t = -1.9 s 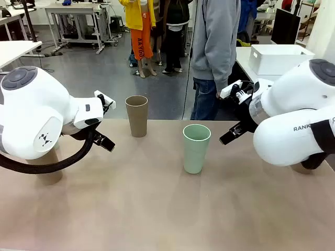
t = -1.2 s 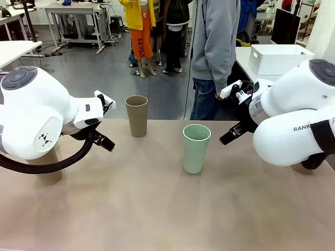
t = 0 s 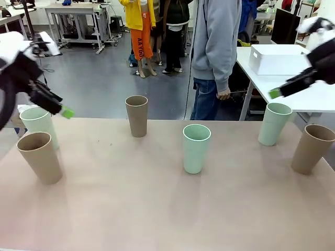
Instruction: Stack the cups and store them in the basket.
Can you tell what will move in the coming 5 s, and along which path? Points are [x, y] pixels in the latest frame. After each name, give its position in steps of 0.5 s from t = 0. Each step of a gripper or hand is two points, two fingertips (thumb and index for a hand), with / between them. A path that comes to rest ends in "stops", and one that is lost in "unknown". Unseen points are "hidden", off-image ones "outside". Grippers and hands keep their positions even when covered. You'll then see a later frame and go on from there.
hand on the left: outside outside outside outside outside outside [206, 93]/[204, 95] [187, 96]/[184, 98] [157, 101]/[153, 103] [140, 104]/[137, 106] [135, 110]/[131, 113]
hand on the right: [217, 97]/[221, 99] [217, 97]/[221, 99] [217, 97]/[221, 99] [217, 97]/[221, 99] [217, 97]/[221, 99] [218, 97]/[221, 99] outside [219, 89]/[221, 88] [208, 94]/[210, 95] [198, 101]/[201, 102] [198, 105]/[200, 107]
robot's left gripper: [73, 116]/[63, 102] [30, 124]/[31, 108] [10, 131]/[15, 115] [1, 131]/[7, 115] [6, 128]/[10, 112] stops
robot's right gripper: [285, 86]/[267, 96] [316, 97]/[306, 107] [326, 103]/[320, 115] outside outside outside stops

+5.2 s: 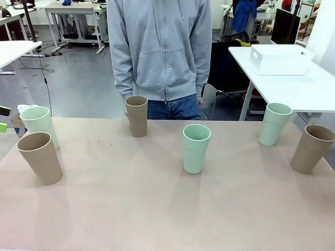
hand on the left: [132, 115]/[129, 118] [133, 116]/[130, 119] [136, 112]/[133, 115] [142, 108]/[139, 111] stops
robot's left gripper: [6, 129]/[10, 113] [6, 129]/[10, 113] [6, 129]/[10, 113] [8, 122]/[12, 107] [0, 103]/[11, 92] outside/[2, 100] outside/[5, 103] [0, 123]/[12, 112] [12, 127]/[23, 117] [21, 132]/[32, 122] [23, 133]/[34, 123]
robot's right gripper: outside outside outside outside outside outside outside outside [328, 139]/outside [322, 141]/[332, 156] [322, 142]/[332, 157]

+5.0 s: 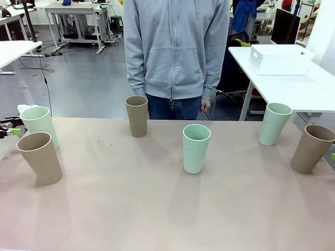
brown cup: [311, 149] [311, 149] [311, 149] [310, 150] [309, 151] [308, 152] [308, 153] [307, 154] stops
robot's left gripper: [23, 133]/[34, 123] [27, 139]/[38, 128] [28, 140]/[40, 129] [30, 139]/[41, 128] [34, 138]/[45, 127] [40, 139]/[51, 128] [44, 141]/[54, 129] [47, 142]/[57, 130] [48, 141]/[58, 130] [50, 141]/[59, 130] [54, 137]/[59, 132]
robot's right gripper: [322, 142]/[332, 157] [318, 143]/[328, 157] [314, 145]/[326, 160] [309, 146]/[321, 161] [308, 147]/[319, 162] [304, 149]/[315, 163] [299, 150]/[311, 164] [296, 150]/[307, 164] [293, 149]/[303, 163] [292, 151]/[302, 164] [289, 154]/[294, 160]

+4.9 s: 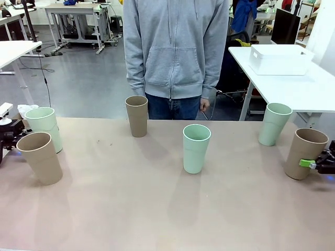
green cup: [45, 130] [45, 130] [38, 109] [29, 82] [29, 70] [41, 78] [45, 88] [75, 112] [86, 127] stops
brown cup: [305, 154] [305, 154] [308, 145] [313, 133] [305, 120] [287, 110] [281, 112] [248, 114] [237, 128] [249, 128] [266, 126]
robot's left gripper: [53, 139]/[59, 131] [50, 140]/[58, 130] [49, 139]/[58, 129] [34, 103]/[42, 93] [36, 72]/[45, 60] [56, 103]/[67, 90] [55, 102]/[66, 89] [81, 128]/[95, 112] [94, 144]/[106, 127] [98, 153]/[109, 134] [97, 153]/[108, 134]
robot's right gripper: [290, 153]/[296, 161] [290, 151]/[299, 163] [290, 151]/[299, 163] [300, 131]/[308, 144] [294, 116]/[297, 128] [265, 109]/[267, 118] [265, 110]/[267, 119] [236, 112]/[237, 122] [220, 128]/[221, 140] [238, 125]/[240, 137] [260, 127]/[265, 141]

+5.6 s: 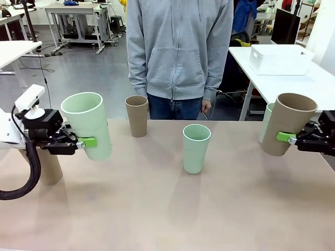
green cup: [88, 125] [83, 116] [81, 113] stops
brown cup: [287, 123] [292, 115] [293, 112] stops
brown cup: [41, 158] [41, 158] [41, 158] [41, 158] [41, 158] [41, 158] [42, 158] [42, 158] [58, 127] [97, 50] [65, 13]
green cup: [274, 124] [274, 124] [274, 124] [274, 124] [274, 124] [274, 124] [274, 124] [274, 124] [277, 96] [284, 27] [323, 22]
hand on the left: [146, 108]/[143, 111] [146, 108]/[143, 111] [146, 108]/[143, 111] [146, 108]/[143, 111] [146, 108]/[143, 111] [140, 111]/[135, 114] [109, 124]/[95, 127] [78, 138]/[54, 141] [73, 114]/[45, 117] [106, 35]/[81, 40] outside
hand on the right: [203, 111]/[206, 112] [203, 111]/[206, 112] [203, 111]/[206, 112] [203, 111]/[206, 113] [203, 112]/[206, 113] [207, 112]/[211, 113] [228, 112]/[238, 113] [249, 111]/[264, 112] [267, 79]/[289, 84] [283, 0]/[310, 15] outside
robot's left gripper: [97, 143]/[107, 124] [92, 132]/[103, 113] stops
robot's right gripper: [269, 121]/[276, 135] [274, 111]/[281, 125] stops

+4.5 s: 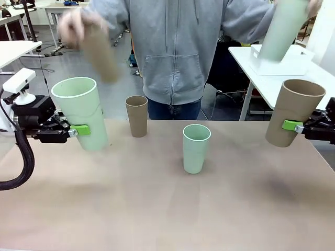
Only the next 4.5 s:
brown cup: [97, 50] [65, 13] [63, 59] [66, 71] [70, 82] [73, 94] stops
green cup: [284, 27] [323, 22] [309, 66] [306, 75] [304, 83] [301, 92] stops
brown cup: [137, 116] [137, 116] [137, 116] [137, 116] [137, 116] [137, 116] [100, 44] [66, 7] [62, 50] [66, 74]
green cup: [196, 149] [196, 149] [196, 149] [196, 149] [196, 149] [196, 149] [269, 58] [317, 20] [314, 58] [309, 73]
hand on the left: [106, 35]/[81, 40] outside [87, 34]/[27, 27] [105, 59]/[62, 56] [122, 84]/[98, 86] [140, 109]/[133, 115] outside [80, 8]/[34, 0] [88, 34]/[31, 25] [115, 58]/[85, 60]
hand on the right: [283, 0]/[310, 15] outside [291, 44]/[334, 34] [256, 76]/[289, 71] [221, 109]/[243, 109] [186, 141]/[196, 146] outside [304, 5]/[334, 0] [295, 33]/[334, 23] [274, 66]/[300, 63]

